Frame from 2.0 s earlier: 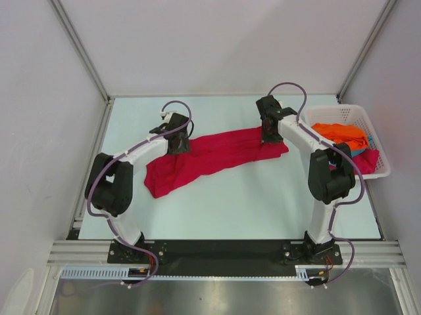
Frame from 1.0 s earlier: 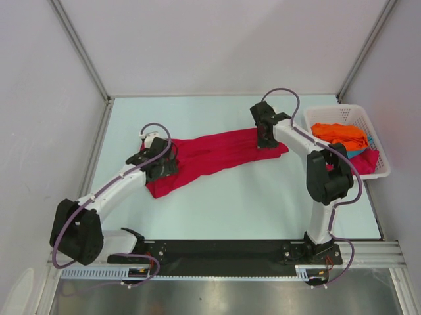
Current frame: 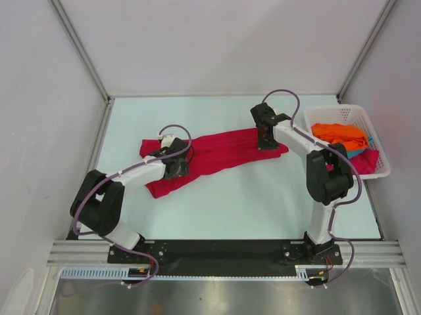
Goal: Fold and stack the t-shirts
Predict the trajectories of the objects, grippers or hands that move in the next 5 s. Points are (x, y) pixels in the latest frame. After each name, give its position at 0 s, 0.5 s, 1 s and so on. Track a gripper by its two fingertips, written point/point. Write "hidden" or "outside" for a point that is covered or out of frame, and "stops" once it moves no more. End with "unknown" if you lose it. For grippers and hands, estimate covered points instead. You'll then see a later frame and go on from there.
red t-shirt: (205, 157) (205, 157) (205, 157) (205, 157) (205, 157) (205, 157) (206, 157) (211, 157) (216, 157) stops
robot's left gripper: (160, 175)/(180, 171) (155, 171)/(174, 167) (153, 162)/(172, 157) (145, 154)/(163, 147) (146, 159)/(165, 153) (148, 164)/(169, 158) (148, 165)/(168, 159) stops
robot's right gripper: (265, 149)/(270, 149) (266, 149)/(271, 149) (266, 149)/(271, 149) (267, 149)/(272, 149) (273, 149)/(280, 150) (275, 152)/(282, 153) (278, 153)/(278, 153) (293, 147)/(293, 147) (295, 150)/(297, 151) (287, 148)/(292, 148) (276, 137)/(281, 137)

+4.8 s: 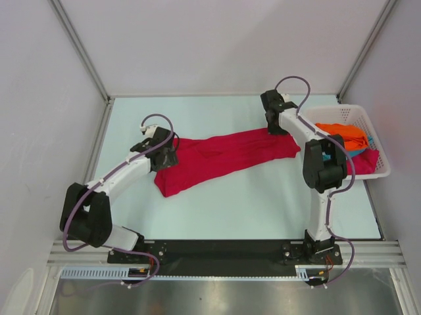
robot's left gripper: (149, 168)/(169, 162) (148, 169)/(169, 163) (148, 170)/(169, 164) (148, 171)/(168, 165) (148, 171)/(169, 165) (148, 171)/(169, 165) (147, 171)/(168, 165) (149, 183)/(169, 177) (161, 203)/(181, 198) (160, 199)/(180, 194) (169, 190)/(169, 190)
robot's right gripper: (278, 134)/(283, 135) (274, 140)/(279, 140) (274, 134)/(279, 134) (277, 141)/(281, 141) (275, 145)/(280, 145) (275, 140)/(279, 140) (275, 135)/(280, 135) (276, 131)/(281, 132) (254, 149)/(260, 149) (258, 144)/(264, 143) (261, 145)/(267, 144)

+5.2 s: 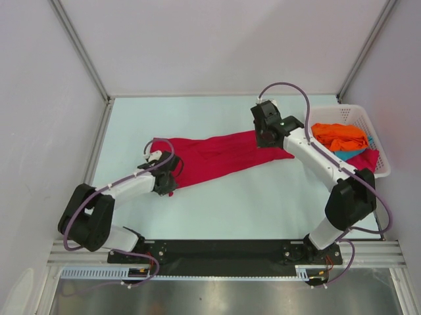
red t-shirt: (216, 157) (209, 156) (201, 154) (194, 153) (189, 152) (185, 151) stops
robot's left gripper: (169, 190)/(169, 190) (147, 171)/(147, 171) (133, 150)/(133, 150) (124, 137)/(124, 137) (118, 144)/(131, 129) (113, 134)/(126, 119) (138, 135)/(151, 122) (141, 149)/(155, 136) (143, 164)/(156, 150) (132, 155)/(146, 141) (126, 170)/(142, 155)
robot's right gripper: (262, 144)/(268, 143) (263, 139)/(269, 138) (264, 139)/(270, 138) (264, 139)/(270, 138) (261, 140)/(267, 139) (246, 136)/(253, 135) (246, 137)/(252, 136) (247, 140)/(254, 139) (247, 140)/(253, 139) (229, 134)/(239, 133) (199, 124)/(206, 127)

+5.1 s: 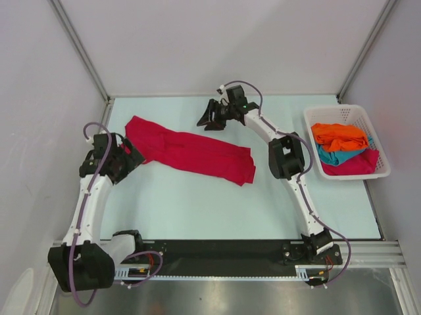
red t-shirt: (185, 151) (185, 151) (185, 151) (191, 152) (217, 143) (220, 142) stops
robot's left gripper: (126, 174)/(143, 160) (129, 175)/(146, 161) (130, 175)/(147, 161) (134, 173)/(150, 159) (134, 173)/(151, 159) (140, 175)/(156, 162) (188, 179)/(204, 173) (228, 180)/(243, 183) (241, 174)/(256, 178) (254, 171)/(269, 174) (259, 181)/(259, 181)
robot's right gripper: (198, 125)/(204, 129) (203, 134)/(210, 137) (202, 138)/(209, 140) (219, 142)/(219, 142) (250, 134)/(250, 134) (248, 133)/(253, 135) (263, 121)/(270, 123) (263, 143)/(270, 145) (263, 140)/(270, 142) (268, 148)/(276, 150) (270, 146)/(278, 148)

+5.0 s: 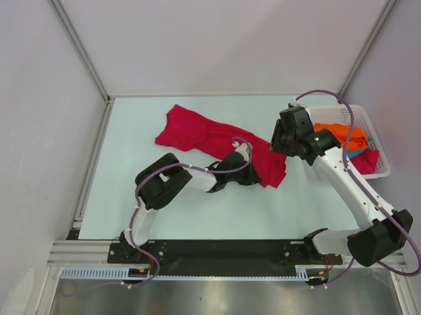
red t-shirt: (222, 142) (214, 149) (203, 162) (200, 167) (200, 168) (200, 168) (200, 168) (202, 168) (213, 164) stops
robot's left gripper: (261, 180)/(261, 180) (241, 184)/(241, 184) (204, 204)/(204, 204) (187, 208)/(207, 202) (177, 205)/(196, 199) (175, 209)/(196, 204) (172, 213)/(194, 208) (171, 211)/(193, 206) (171, 210)/(192, 205) (174, 209)/(194, 204) (180, 206)/(201, 201)
robot's right gripper: (270, 146)/(278, 148) (273, 144)/(281, 146) (265, 146)/(273, 149) (247, 149)/(257, 151) (221, 125)/(230, 128) (215, 126)/(222, 130) (201, 125)/(206, 129) (206, 132)/(206, 132) (233, 124)/(233, 124) (233, 119)/(238, 121) (228, 151)/(234, 152)

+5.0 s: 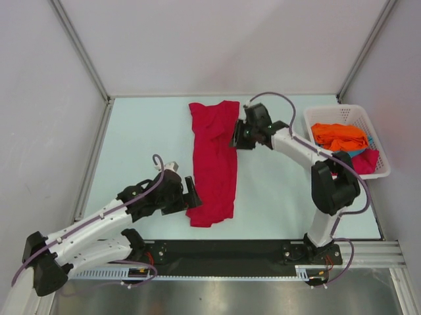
red t-shirt: (214, 163) (214, 163) (214, 163) (214, 163) (214, 163) (214, 163) (214, 164) (215, 167) (216, 164) (216, 150) (216, 147)
robot's left gripper: (180, 207)/(201, 202) (179, 202)/(199, 195) (182, 204)/(202, 198) (180, 212)/(200, 206) (188, 209)/(206, 203) (189, 214)/(197, 212) (194, 217)/(194, 217) (189, 219)/(189, 219) (194, 201)/(194, 201) (201, 163)/(201, 163) (198, 155)/(198, 155)
robot's right gripper: (230, 146)/(235, 147) (234, 189)/(241, 191) (236, 199)/(244, 201) (228, 209)/(236, 210) (224, 209)/(232, 210) (230, 212)/(230, 212) (230, 214)/(230, 214) (232, 218)/(232, 218) (230, 200)/(230, 200) (230, 167)/(230, 167) (233, 156)/(233, 156)

